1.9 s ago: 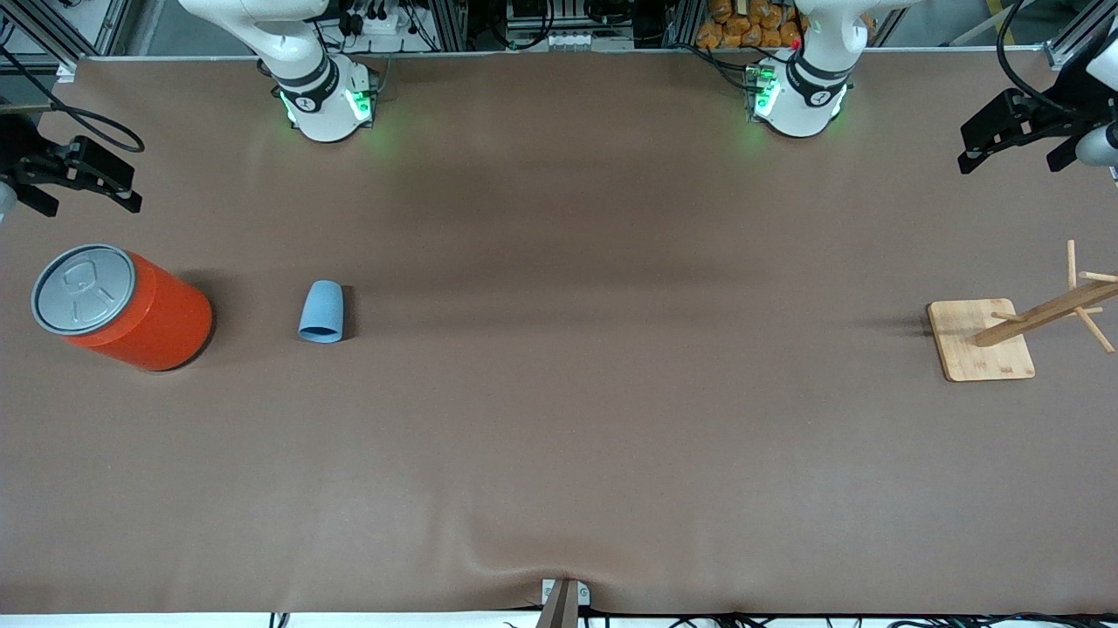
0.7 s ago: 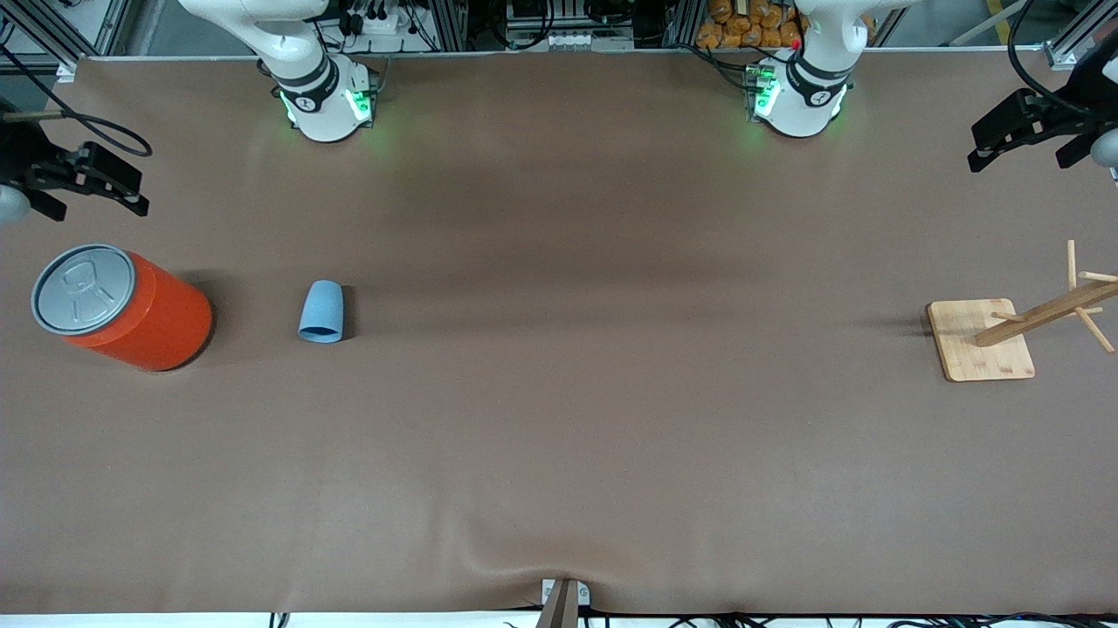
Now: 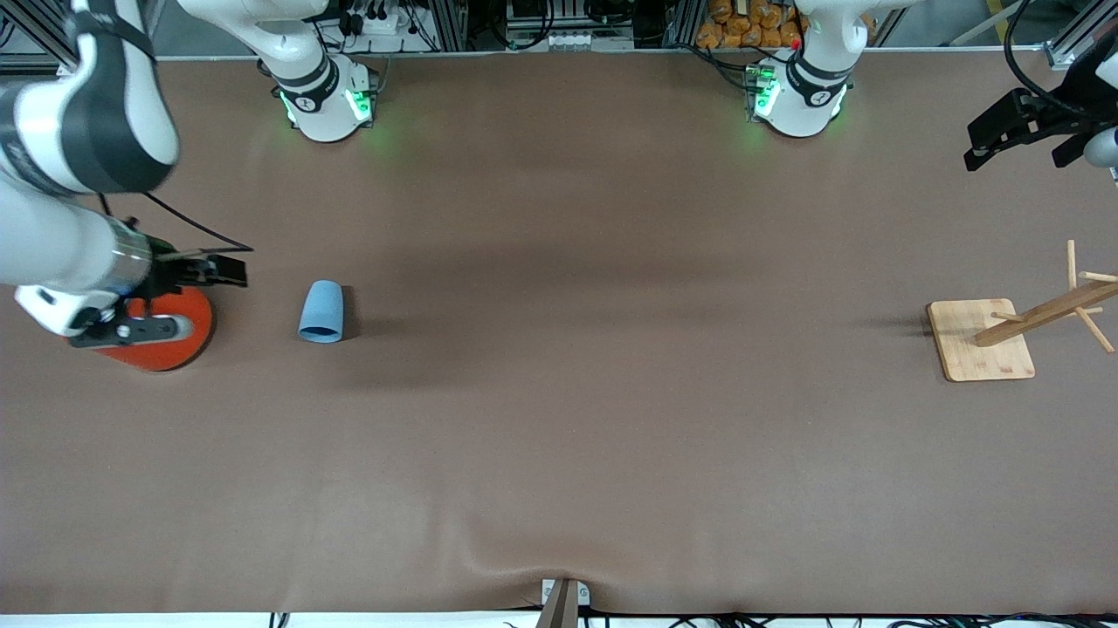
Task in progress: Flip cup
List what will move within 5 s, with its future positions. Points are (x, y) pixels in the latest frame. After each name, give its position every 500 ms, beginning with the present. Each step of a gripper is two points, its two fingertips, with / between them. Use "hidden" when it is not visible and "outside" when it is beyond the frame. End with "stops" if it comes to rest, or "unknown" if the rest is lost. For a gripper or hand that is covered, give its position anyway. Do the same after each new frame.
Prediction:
blue plastic cup: (321, 312) (321, 312) (321, 312) (324, 314) (326, 315) (361, 326) (447, 337) (560, 322) (599, 290) (613, 286) (614, 284)
robot's right gripper: (180, 286)/(240, 280) (245, 296)/(295, 291) (273, 300)/(320, 296) (287, 308)/(332, 304) (302, 315)/(337, 311) (322, 330)/(360, 321) (434, 342)/(470, 316) (557, 337)/(569, 301) (601, 308)/(601, 275) (614, 304)/(612, 273) (614, 302)/(613, 270)

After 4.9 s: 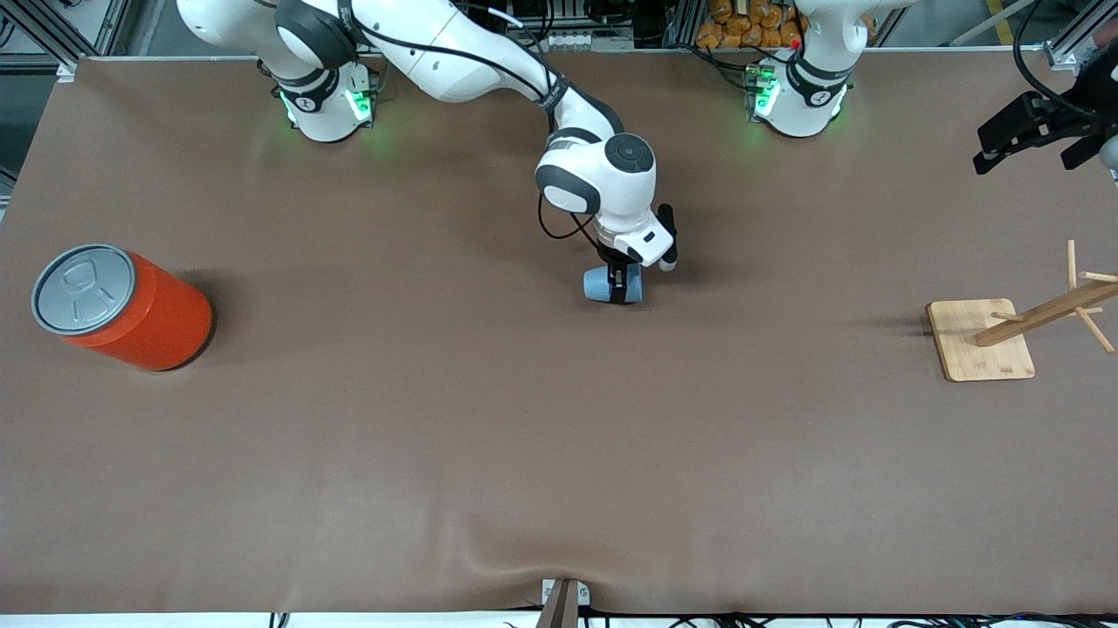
blue plastic cup: (613, 284) (616, 284) (615, 279) (613, 273) (612, 269) (611, 267) (611, 267) (611, 267) (611, 267) (616, 284) (629, 316)
robot's left gripper: (979, 168)/(1060, 163) (940, 191)/(1013, 189) (817, 261)/(876, 266) (746, 285)/(793, 290) (683, 278)/(719, 276) (645, 259)/(673, 254) (643, 261)/(664, 259) (632, 262)/(648, 260) (624, 261)/(635, 259) (622, 267)/(624, 267) (638, 314)/(638, 314)
robot's right gripper: (614, 302)/(613, 271) (616, 302)/(614, 264) (612, 296)/(611, 257) (614, 274)/(614, 234) (535, 308)/(553, 261) (345, 379)/(396, 334) (162, 360)/(233, 325) (74, 290)/(152, 285) (60, 206)/(127, 208) (30, 223)/(104, 227) (23, 230)/(98, 234)

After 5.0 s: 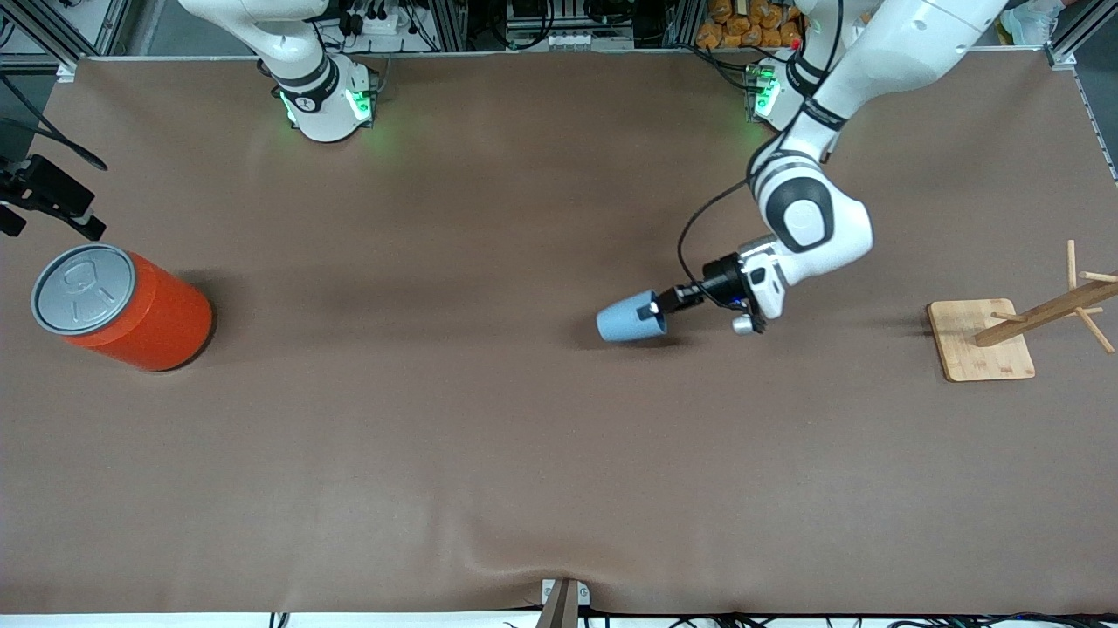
blue plastic cup: (631, 318) (709, 340) (775, 343) (819, 335) (831, 332) stops
robot's left gripper: (639, 316)/(640, 316) (713, 348)/(714, 348) (781, 339)/(783, 340) (809, 325)/(811, 326) (828, 329)/(831, 329) (815, 334)/(818, 334) (790, 334)/(821, 330) (813, 327)/(872, 315) (862, 304)/(932, 292) (910, 301)/(985, 293) (929, 271)/(1002, 264)
robot's right gripper: (23, 230)/(98, 234) (24, 229)/(99, 233) (32, 221)/(106, 226) (31, 221)/(105, 225) (30, 220)/(104, 225) (31, 220)/(105, 225) (31, 220)/(105, 225) (31, 220)/(105, 225) (32, 219)/(106, 224) (39, 213)/(112, 217) (41, 211)/(114, 215)

